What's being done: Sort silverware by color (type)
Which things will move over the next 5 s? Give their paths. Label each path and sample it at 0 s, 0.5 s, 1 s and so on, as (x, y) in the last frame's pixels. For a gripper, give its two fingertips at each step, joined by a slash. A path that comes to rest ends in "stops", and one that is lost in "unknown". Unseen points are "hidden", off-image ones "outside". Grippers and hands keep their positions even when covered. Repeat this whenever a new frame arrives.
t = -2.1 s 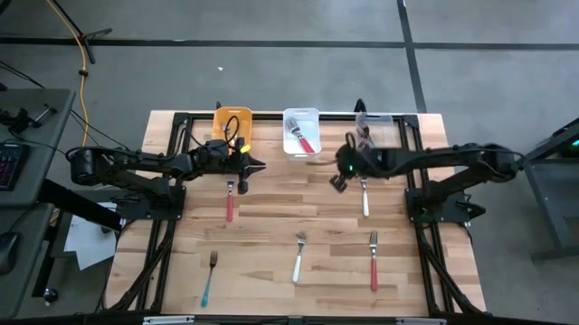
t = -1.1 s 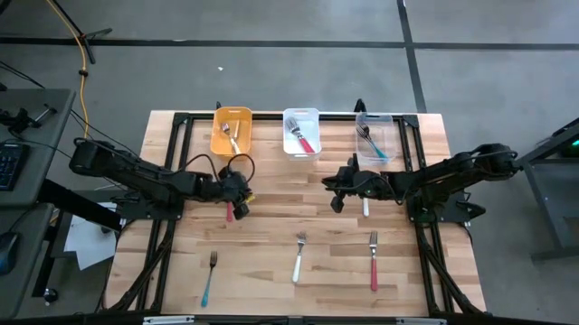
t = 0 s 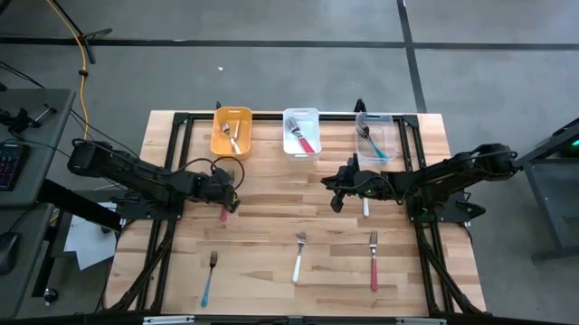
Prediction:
pink-handled fork: (227, 196) (239, 197) (259, 179) (281, 156) (302, 134) (303, 134) (303, 134) (313, 132) (329, 132) (307, 132) (301, 135)
robot's left gripper: (226, 190)/(231, 193) (236, 195)/(237, 196) (266, 164)/(267, 164) (289, 136)/(290, 137) (306, 130)/(306, 131) (305, 128)/(306, 129) (305, 130)/(306, 132) (303, 134)/(305, 139) (289, 139)/(292, 145) (281, 143)/(284, 148) (275, 139)/(278, 145)
robot's right gripper: (321, 181)/(321, 180) (321, 181)/(321, 180) (321, 180)/(321, 179) (316, 176)/(317, 175) (302, 151)/(308, 143) (291, 140)/(293, 137) (294, 140)/(294, 140) (306, 135)/(306, 135) (316, 132)/(316, 132) (302, 131)/(302, 131) (303, 135)/(303, 135)

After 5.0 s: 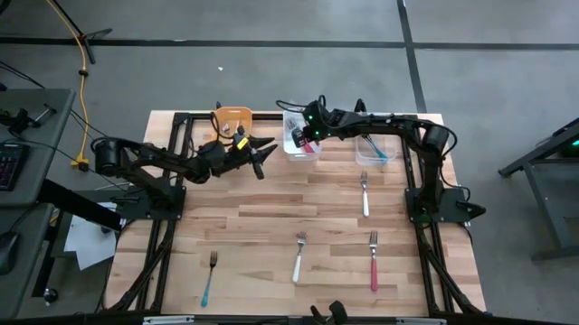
robot's left gripper: (275, 139)/(278, 145) (274, 139)/(277, 144) (274, 139)/(277, 144) (274, 139)/(277, 144) (275, 140)/(277, 146) (277, 144)/(279, 150) (277, 146)/(279, 152) (277, 146)/(279, 152) (278, 149)/(280, 155) stops
robot's right gripper: (303, 135)/(303, 135) (303, 136)/(304, 136) (303, 137)/(304, 136) (300, 137)/(306, 135) (312, 136)/(312, 136) (346, 179)/(346, 179) (364, 192)/(370, 190) (363, 190)/(367, 190) (341, 184)/(341, 184) (340, 189)/(342, 188) (352, 190)/(357, 185)

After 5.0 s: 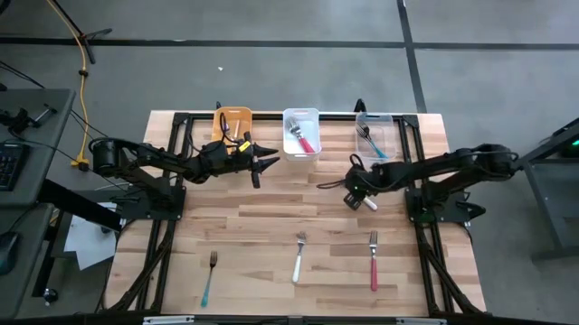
white-handled fork: (360, 194) (360, 194) (340, 184) (320, 174) (307, 168) (303, 169) (301, 169) (301, 169) (301, 167) (280, 154) (233, 128)
robot's left gripper: (278, 152)/(280, 158) (278, 152)/(280, 158) (275, 151)/(276, 157) (264, 152)/(266, 158) (269, 161)/(269, 168) (294, 166)/(293, 179) (299, 165)/(298, 178) (308, 170)/(306, 182) (307, 172)/(307, 174) (289, 155)/(289, 157) (239, 128)/(239, 129)
robot's right gripper: (352, 190)/(357, 185) (352, 193)/(354, 191) (341, 192)/(341, 192) (310, 178)/(310, 178) (299, 163)/(299, 163) (298, 170)/(298, 170) (299, 170)/(299, 170) (299, 170)/(299, 170) (299, 170)/(299, 170) (302, 159)/(305, 150) (309, 155)/(309, 154)

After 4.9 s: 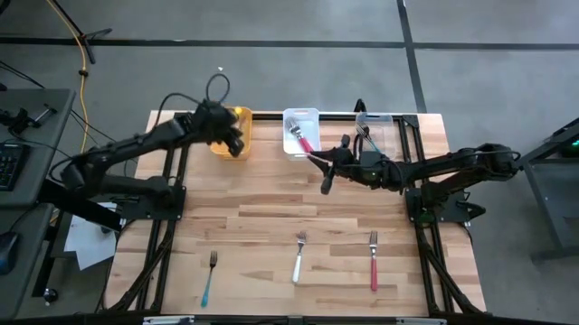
white-handled fork: (233, 127) (232, 132) (232, 135) stops
blue-handled fork: (209, 279) (209, 279) (209, 279) (209, 279) (209, 279) (209, 279) (209, 280) (208, 281) (207, 282) (222, 270) (246, 249)
robot's left gripper: (241, 133)/(242, 134) (235, 126)/(236, 126) (230, 128)/(233, 131) (228, 131)/(232, 135) (229, 186)/(230, 188) (219, 228)/(220, 231) (213, 243)/(213, 252) (212, 247)/(211, 257) (214, 251)/(213, 259) (208, 259)/(208, 259) (231, 236)/(231, 236)
robot's right gripper: (308, 157)/(309, 153) (308, 161)/(308, 160) (308, 162)/(308, 161) (310, 168)/(310, 167) (319, 184)/(319, 184) (319, 187)/(319, 187) (319, 187)/(319, 187) (319, 191)/(319, 191) stops

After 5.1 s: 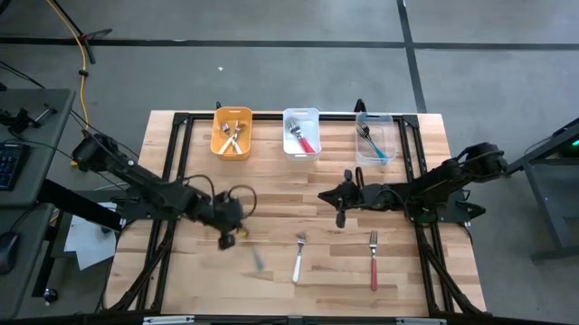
blue-handled fork: (251, 245) (264, 227) (277, 209) (293, 193) (317, 187) (344, 167) (365, 143) (369, 143) stops
robot's left gripper: (240, 226)/(240, 226) (266, 190)/(266, 190) (270, 188)/(270, 188) (271, 185)/(271, 186) (270, 185)/(270, 188) (264, 187)/(264, 187) stops
robot's right gripper: (318, 196)/(318, 195) (297, 202)/(300, 193) (279, 199)/(282, 190) (280, 197)/(280, 196) (290, 190)/(290, 190) (342, 156)/(342, 156) (371, 132)/(371, 132) (374, 131)/(374, 131) (369, 129)/(374, 127) (362, 156)/(363, 155) (368, 218)/(368, 217)

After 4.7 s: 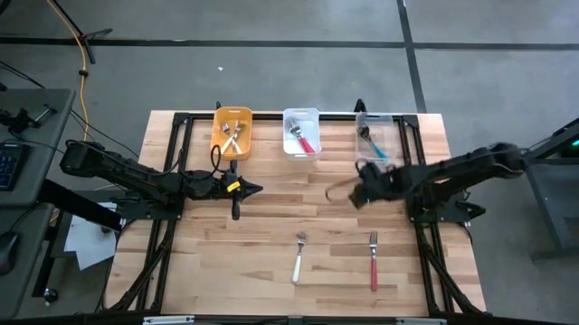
pink-handled fork: (374, 261) (374, 261) (374, 261) (373, 261) (350, 230) (329, 191) (309, 153) (297, 132) stops
robot's right gripper: (363, 182)/(363, 182) (372, 236)/(373, 236) (371, 254)/(377, 253) (370, 255)/(372, 254) (350, 228)/(350, 227) (307, 166)/(308, 165) (296, 126)/(297, 125) (296, 131)/(298, 131) (301, 123)/(305, 119) (285, 145)/(285, 144) (302, 185)/(302, 185)

